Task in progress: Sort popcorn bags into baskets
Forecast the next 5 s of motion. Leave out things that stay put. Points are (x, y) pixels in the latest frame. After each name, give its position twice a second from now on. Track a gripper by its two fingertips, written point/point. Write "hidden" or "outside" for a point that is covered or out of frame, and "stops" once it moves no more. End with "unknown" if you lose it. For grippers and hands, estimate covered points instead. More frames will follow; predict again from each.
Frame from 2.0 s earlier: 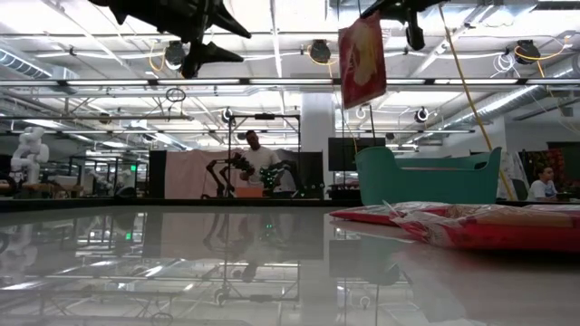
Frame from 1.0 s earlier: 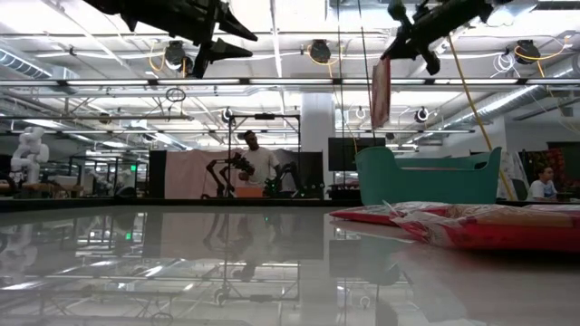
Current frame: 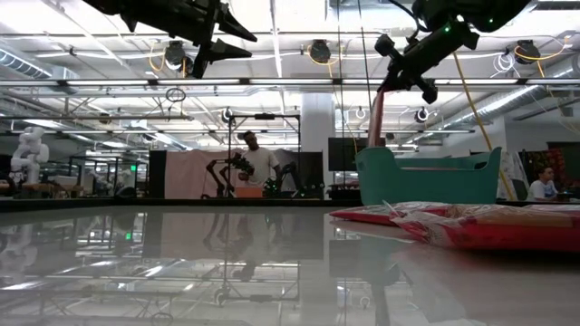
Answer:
red popcorn bag: (376, 124) (386, 136) (381, 133) (383, 143) (395, 148) (408, 151) (424, 162) stops
robot's left gripper: (252, 55)/(256, 41) (252, 54)/(257, 40) (252, 54)/(257, 40) (252, 54)/(257, 39) (253, 52)/(257, 38) (253, 52)/(257, 38) (253, 52)/(257, 38) (252, 55)/(256, 41) (241, 78)/(246, 64) (235, 73)/(240, 58) (240, 71)/(248, 49)
robot's right gripper: (380, 92)/(380, 92) (384, 106)/(384, 106) (380, 99)/(380, 99) (388, 114)/(388, 114) (409, 120)/(409, 120) (426, 131)/(426, 131) (433, 134)/(443, 134) (408, 105)/(418, 112) (385, 75)/(395, 91) (355, 74)/(366, 93) (362, 102)/(359, 122)

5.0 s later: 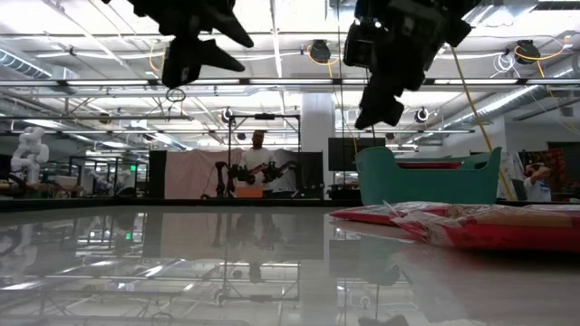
red popcorn bag: (394, 215) (393, 215) (393, 214) (385, 205) (369, 191) (368, 179) (362, 167) (351, 155) (324, 128) (276, 85) (262, 91)
robot's left gripper: (240, 71)/(248, 49) (225, 46)/(235, 18) (222, 58)/(232, 32) (244, 93)/(254, 80) (291, 138)/(307, 120) (291, 157)/(321, 125) (317, 167)/(338, 144) (328, 141)/(342, 125) (324, 109)/(326, 107) (266, 66)/(267, 65) (241, 85)/(241, 85)
robot's right gripper: (362, 102)/(359, 122) (369, 168)/(358, 180) (381, 217)/(367, 224) (354, 212)/(353, 213) (336, 158)/(336, 158) (346, 136)/(346, 136) (344, 118)/(344, 118) (335, 101)/(335, 101) (337, 82)/(337, 84) (339, 39)/(350, 60) (303, 21)/(305, 43)

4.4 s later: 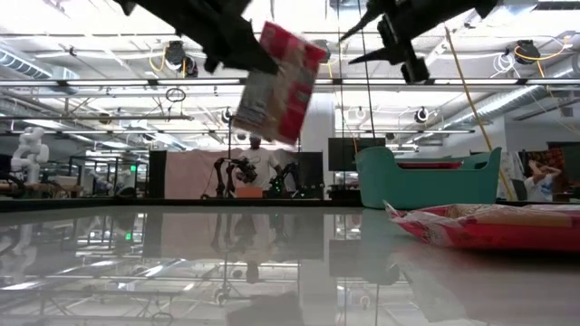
red popcorn bag: (279, 83) (265, 90) (251, 97) (237, 103) (243, 101) (247, 97) (258, 81) (288, 51) (341, 24) (353, 17) (350, 26)
robot's left gripper: (276, 73)/(277, 72) (242, 83)/(242, 83) (238, 86)/(238, 87) (238, 93)/(238, 94) (240, 99)/(240, 100) (251, 85)/(250, 88) (211, 86)/(216, 85) (193, 64)/(203, 52) (244, 39)/(252, 11) (301, 37)/outside (313, 33)/(314, 11)
robot's right gripper: (341, 44)/(350, 63) (313, 14)/(316, 36) (279, 57)/(278, 77) (271, 77)/(270, 97) (273, 82)/(273, 102) (274, 90)/(274, 97) (271, 80)/(271, 81) (311, 49)/(311, 50) (357, 18)/(357, 19) (366, 12)/(366, 14) (365, 22)/(364, 24)

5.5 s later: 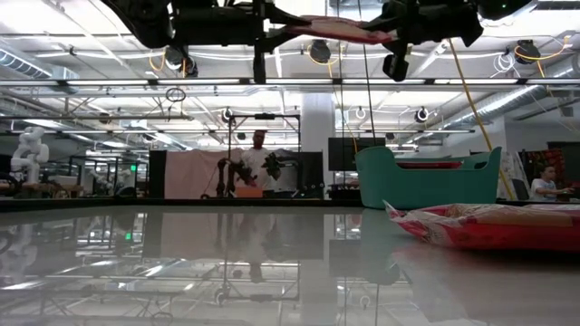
red popcorn bag: (340, 30) (334, 32) (320, 16) (324, 14) (326, 14) (328, 17) (332, 28) (334, 34) (361, 60) (388, 85) (396, 102)
robot's left gripper: (309, 27)/(310, 22) (307, 30)/(307, 29) (297, 17)/(297, 15) (300, 9)/(300, 6) (299, 13)/(300, 9) (299, 17)/(300, 14) (299, 22)/(300, 19) (298, 30)/(299, 26) (293, 63)/(299, 43) (299, 83)/(306, 66) (300, 86)/(307, 71)
robot's right gripper: (359, 32)/(359, 34) (359, 32)/(358, 46) (370, 14)/(368, 35) (364, 19)/(364, 38) (355, 17)/(355, 18) (356, 12)/(355, 23) (356, 15)/(355, 35) (352, 36)/(352, 37) (374, 51)/(374, 51) (403, 75)/(403, 75) (401, 81)/(401, 81)

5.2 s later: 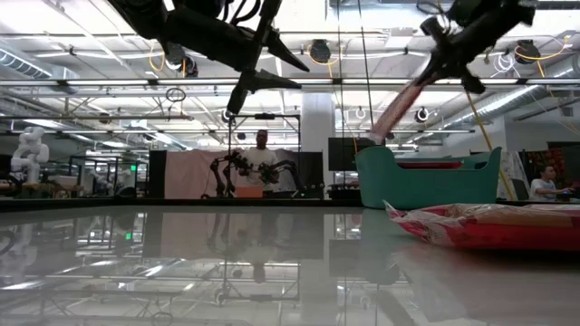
red popcorn bag: (399, 109) (409, 114) (406, 127) (413, 139) (422, 152) (425, 159) stops
red popcorn bag: (536, 215) (536, 215) (536, 215) (536, 215) (536, 215) (536, 215) (536, 215) (536, 215) (536, 215) (519, 215) (497, 216)
robot's left gripper: (301, 86)/(308, 70) (301, 86)/(307, 71) (302, 81)/(306, 64) (297, 80)/(300, 62) (295, 81)/(298, 63) (288, 92)/(292, 74) (279, 94)/(281, 74) (254, 94)/(253, 70) (260, 106)/(263, 86) (260, 108)/(265, 88) (262, 111)/(271, 94)
robot's right gripper: (414, 86)/(414, 86) (423, 90)/(423, 90) (413, 113)/(413, 113) (429, 124)/(434, 125) (432, 135)/(445, 137) (405, 97)/(415, 104) (431, 43)/(442, 59) (562, 61)/outside outside outside outside

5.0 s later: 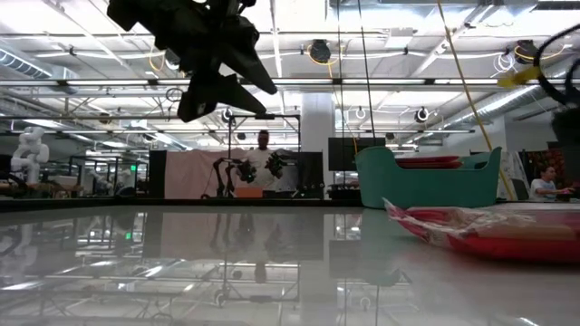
red popcorn bag: (497, 216) (476, 216) (476, 216) (456, 216) (429, 216) (412, 216) (412, 216) (435, 216) (421, 196) (390, 173) (357, 163)
red popcorn bag: (506, 235) (504, 233) (504, 233) (506, 234) (506, 234) (506, 234) (506, 234) (508, 236) (502, 232) (496, 227) (496, 227)
robot's left gripper: (262, 111)/(271, 94) (273, 104)/(282, 88) (292, 119)/(299, 105) (310, 134)/(317, 120) (324, 173)/(331, 161) (314, 194)/(318, 192) (325, 206)/(328, 209) (356, 225)/(357, 228) (371, 193)/(371, 193) (321, 135)/(321, 135) (310, 101)/(310, 101)
robot's right gripper: outside (493, 146)/(493, 146) (456, 164)/(461, 168) (460, 183)/(496, 209) (392, 172)/(417, 200) (385, 153)/(408, 182) (400, 112)/(422, 142) (414, 112)/(437, 143) (407, 105)/(427, 135) (385, 45)/(394, 76) (369, 80)/(371, 95)

